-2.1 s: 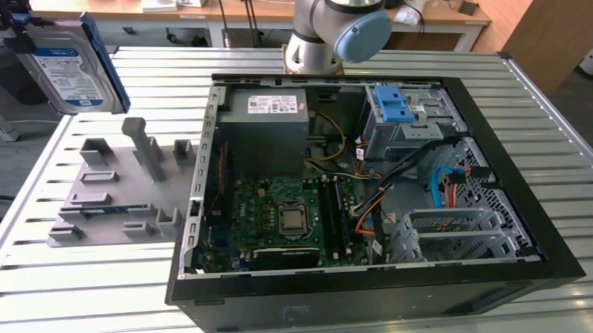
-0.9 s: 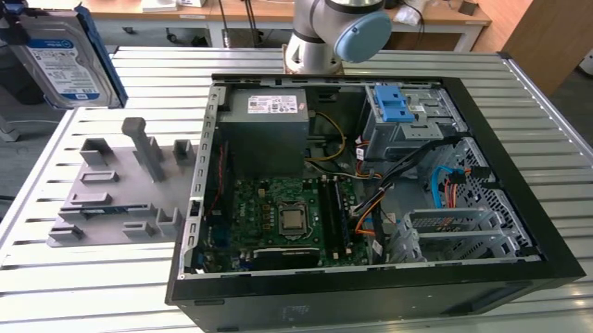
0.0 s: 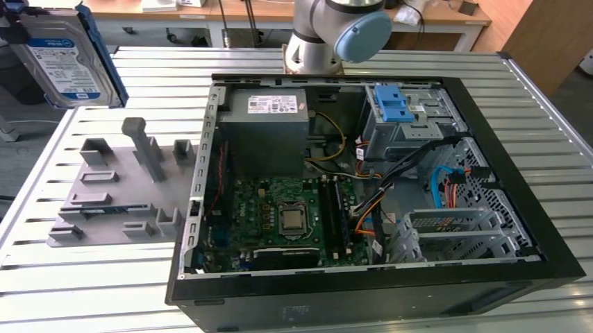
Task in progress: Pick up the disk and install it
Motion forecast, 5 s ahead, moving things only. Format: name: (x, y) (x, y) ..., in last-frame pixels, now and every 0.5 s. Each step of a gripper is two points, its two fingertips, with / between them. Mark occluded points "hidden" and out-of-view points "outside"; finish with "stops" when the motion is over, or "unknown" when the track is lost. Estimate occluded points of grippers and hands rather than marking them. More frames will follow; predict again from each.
hard disk in blue caddy: (68, 59) (68, 59) (68, 58) (66, 55) (65, 52) (64, 49) (63, 48) (63, 48) (62, 47) (59, 42) (57, 38)
gripper: (32, 33)/(22, 44) (34, 33)/(24, 44) (33, 31)/(23, 42) (30, 27)/(19, 37) (27, 22)/(16, 33) (26, 22)/(16, 32) (26, 21)/(16, 32) (26, 21)/(16, 32) (25, 20)/(15, 31) (22, 14)/(11, 25) (18, 9)/(7, 20)

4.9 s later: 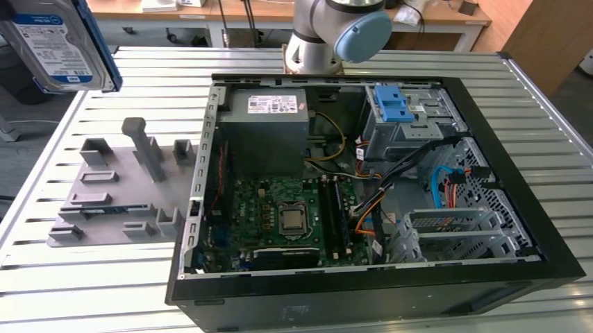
hard disk in blue caddy: (57, 38) (57, 39) (57, 40) (57, 41) (57, 42) (57, 44) (55, 46) (55, 49) (58, 50) stops
gripper: (19, 10)/(8, 20) (17, 10)/(6, 20) (14, 12)/(3, 23) (17, 13)/(6, 23) (19, 13)/(8, 24) (18, 16)/(6, 27) (16, 18)/(4, 30) (15, 21)/(3, 32) (18, 21)/(6, 33) (23, 22)/(12, 34) (25, 21)/(13, 33)

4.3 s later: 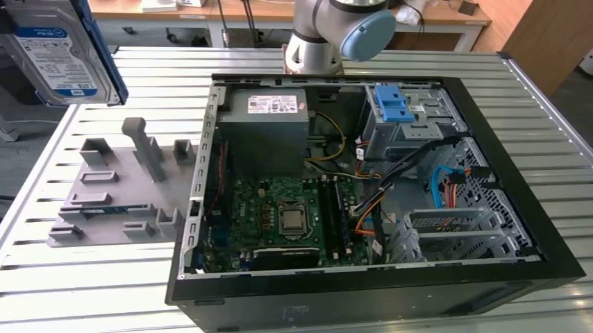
hard disk in blue caddy: (60, 50) (61, 49) (61, 47) (62, 46) (65, 47) (67, 48) (70, 48) (73, 48) (77, 48) (79, 48) (82, 48)
gripper: (21, 22)/(10, 33) (25, 22)/(14, 34) (23, 18)/(11, 30) (21, 17)/(9, 29) (22, 19)/(11, 30) (27, 19)/(15, 31) (32, 19)/(20, 31) (35, 19)/(24, 31) (37, 19)/(26, 31) (40, 19)/(29, 31) (43, 20)/(33, 31)

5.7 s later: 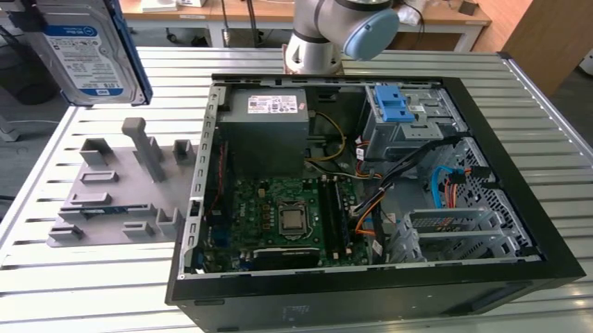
hard disk in blue caddy: (87, 48) (92, 48) (97, 48) (104, 48) (109, 48) (115, 49) (120, 49) (126, 49) (129, 49) stops
gripper: (49, 20)/(39, 32) (54, 20)/(44, 32) (61, 20)/(51, 32) (67, 20)/(57, 32) (73, 20)/(64, 32) (78, 21)/(70, 32) (84, 21)/(75, 32) (89, 21)/(81, 32) (96, 21)/(88, 32) stops

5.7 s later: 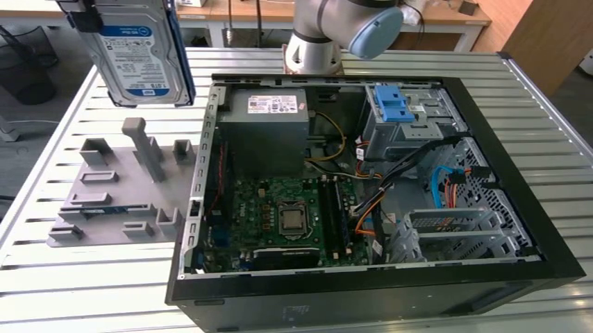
hard disk in blue caddy: (136, 48) (141, 50) (145, 52) (149, 53) (153, 55) (157, 56) (161, 57) (165, 58) (169, 60) (174, 62) (178, 63)
gripper: (102, 20)/(94, 31) (106, 22)/(98, 33) (111, 23)/(103, 35) (115, 25)/(108, 37) (120, 26)/(112, 38) (123, 27)/(116, 39) (127, 28)/(121, 40) (132, 29)/(125, 41) (137, 30)/(130, 43) (142, 32)/(135, 44) (146, 33)/(140, 46)

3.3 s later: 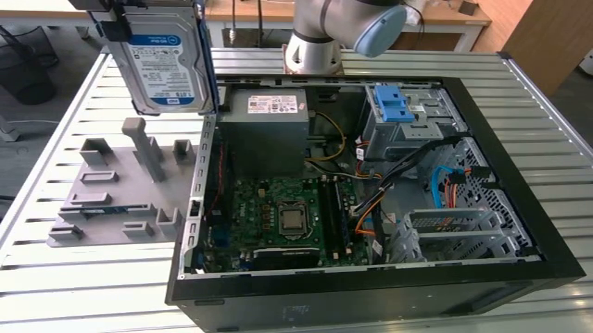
hard disk in blue caddy: (163, 57) (167, 59) (172, 61) (176, 63) (181, 64) (185, 66) (189, 68) (194, 70) (199, 71) (204, 73) (208, 74)
gripper: (130, 28)/(123, 41) (135, 30)/(128, 42) (140, 31)/(133, 43) (144, 32)/(138, 45) (149, 34)/(142, 47) (153, 36)/(147, 48) (158, 37)/(152, 50) (163, 39)/(157, 52) (168, 40)/(162, 54) (173, 42)/(167, 55) (178, 43)/(173, 57)

